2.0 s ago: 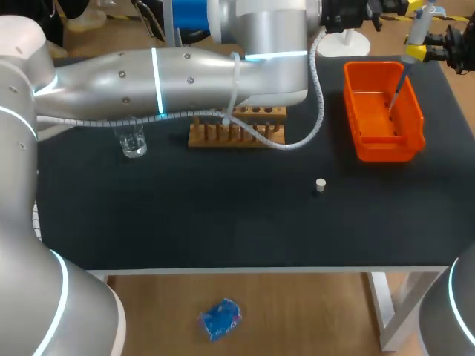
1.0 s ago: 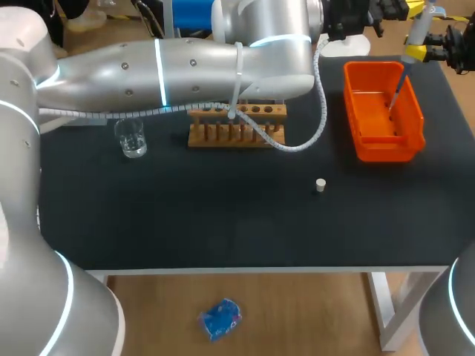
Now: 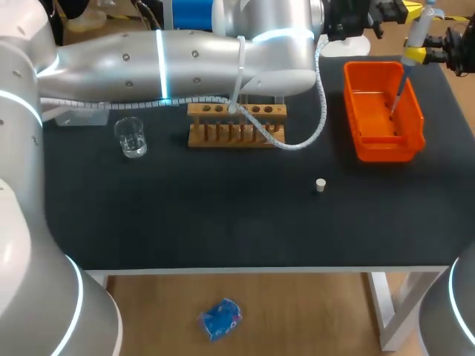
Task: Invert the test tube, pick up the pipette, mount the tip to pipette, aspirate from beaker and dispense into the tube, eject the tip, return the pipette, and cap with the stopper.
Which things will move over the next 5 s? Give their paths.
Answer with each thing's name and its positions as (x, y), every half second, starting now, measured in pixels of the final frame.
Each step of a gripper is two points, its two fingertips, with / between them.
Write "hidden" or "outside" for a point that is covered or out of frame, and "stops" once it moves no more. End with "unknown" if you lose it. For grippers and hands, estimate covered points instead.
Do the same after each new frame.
white and blue pipette: (416, 44) (415, 45) (415, 46) (415, 47) (415, 45) (416, 44) (416, 42) (416, 42) (416, 42) (386, 49) (339, 59)
clear pipette tip: (395, 105) (387, 114) (379, 122) (370, 131) stops
robot's left gripper: (422, 8)/(422, 8) (422, 12)/(422, 12) (420, 14)/(420, 14) (422, 15)/(422, 16) (422, 0)/(422, 0) outside outside/(391, 12) (340, 12)/(355, 37) (326, 14)/(340, 39) (294, 23)/(306, 50) (253, 46)/(266, 74)
robot's right gripper: (403, 50)/(402, 43) (403, 51)/(402, 44) (403, 52)/(401, 45) (403, 52)/(402, 46) (403, 48)/(402, 41) (403, 48)/(402, 41) (403, 48)/(402, 41) (403, 48)/(402, 41) (403, 48)/(402, 41) (372, 58)/(370, 50) (327, 71)/(323, 64)

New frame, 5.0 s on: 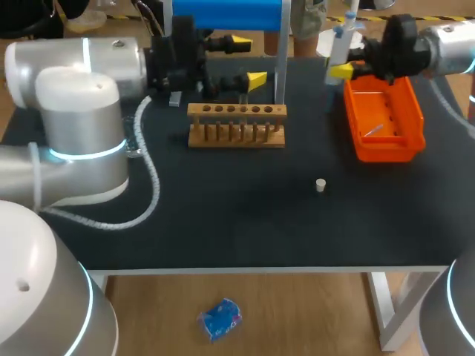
white and blue pipette: (339, 59) (301, 86) (291, 90) (280, 93) (249, 96) (238, 95) (231, 95) stops
robot's left gripper: (253, 46)/(266, 74) (225, 57)/(236, 85) (220, 60)/(232, 89) (220, 62)/(231, 91) (225, 64)/(236, 93) (228, 64)/(240, 93) (228, 65)/(240, 93) (231, 72)/(237, 87) (233, 73)/(238, 85) stops
robot's right gripper: (327, 71)/(323, 64) (285, 102)/(280, 95) (282, 101)/(276, 94) (270, 108)/(265, 101) (239, 108)/(234, 101) (227, 108)/(221, 101) (221, 107)/(215, 101) stops

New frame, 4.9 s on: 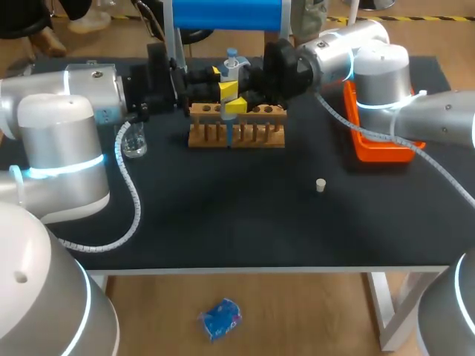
white and blue pipette: (230, 96) (229, 95) (227, 93) (221, 86) (209, 69) (196, 53) (188, 39) (184, 29) (183, 28) stops
robot's left gripper: (234, 75)/(237, 83) (235, 75)/(238, 83) (234, 75)/(237, 82) (225, 71)/(228, 79) (200, 55)/(205, 61) (190, 36)/(197, 40) (184, 20)/(193, 22) (177, 11)/(186, 12) (174, 9)/(182, 10) (177, 6)/(186, 7) (177, 6)/(186, 7)
robot's right gripper: (222, 108)/(216, 102) (228, 113)/(209, 90) (232, 114)/(215, 87) (243, 115)/(230, 87) (260, 122)/(251, 94) (261, 122)/(256, 93) (259, 89)/(266, 65) (247, 61)/(262, 43) (232, 45)/(248, 29) (226, 42)/(245, 27) (226, 43)/(245, 27)

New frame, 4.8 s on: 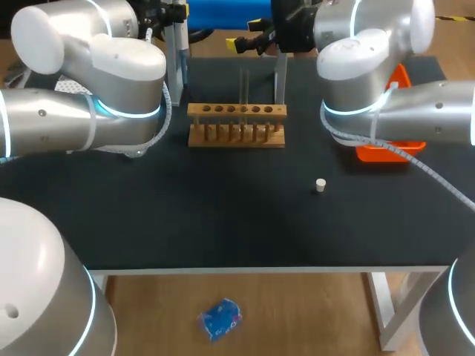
robot's left gripper: (177, 6)/(186, 7) (174, 12)/(182, 13) (173, 4)/(182, 4) (172, 0)/(182, 1) (174, 0)/(184, 1) (177, 3)/(186, 4) (177, 7)/(187, 8) (177, 10)/(187, 10) (175, 12)/(190, 13) (168, 13)/(202, 14) (167, 14)/(200, 19)

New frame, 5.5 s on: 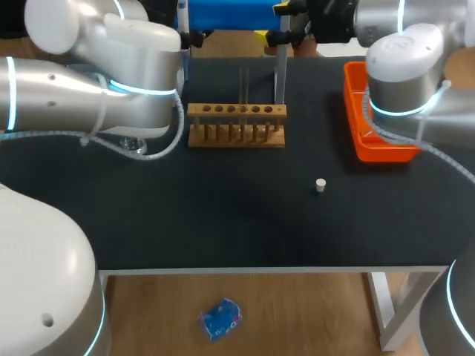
robot's left gripper: (173, 22)/(202, 36) (189, 39)/(209, 62) (206, 47)/(218, 71) (210, 47)/(217, 68) (213, 47)/(220, 70) (220, 51)/(226, 73) (222, 54)/(229, 76) stops
robot's right gripper: (254, 34)/(270, 12) (274, 56)/(289, 32) (306, 91)/(324, 65) (319, 92)/(337, 66) (330, 112)/(346, 88) (337, 139)/(353, 116) (343, 157)/(357, 132) (344, 161)/(358, 136) (337, 177)/(356, 155) (326, 189)/(345, 169) (323, 190)/(343, 172)

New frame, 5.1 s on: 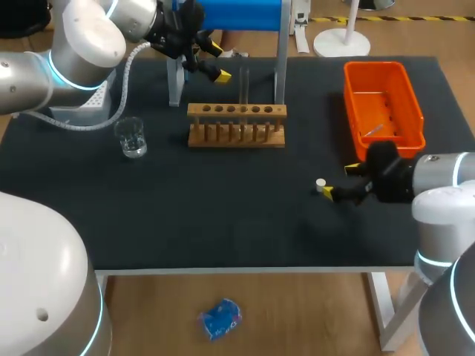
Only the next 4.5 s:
small white stopper: (321, 185) (321, 185) (321, 185) (321, 185) (321, 185) (321, 185) (320, 184) (320, 183) (320, 181) (318, 158)
robot's right gripper: (322, 190)/(342, 172) (317, 191)/(335, 174) (312, 190)/(328, 176) (312, 190)/(324, 180) (312, 187)/(323, 179) (312, 187)/(321, 180) (312, 185)/(319, 179) (314, 185)/(318, 181) (314, 182)/(319, 179) (310, 165)/(314, 161)

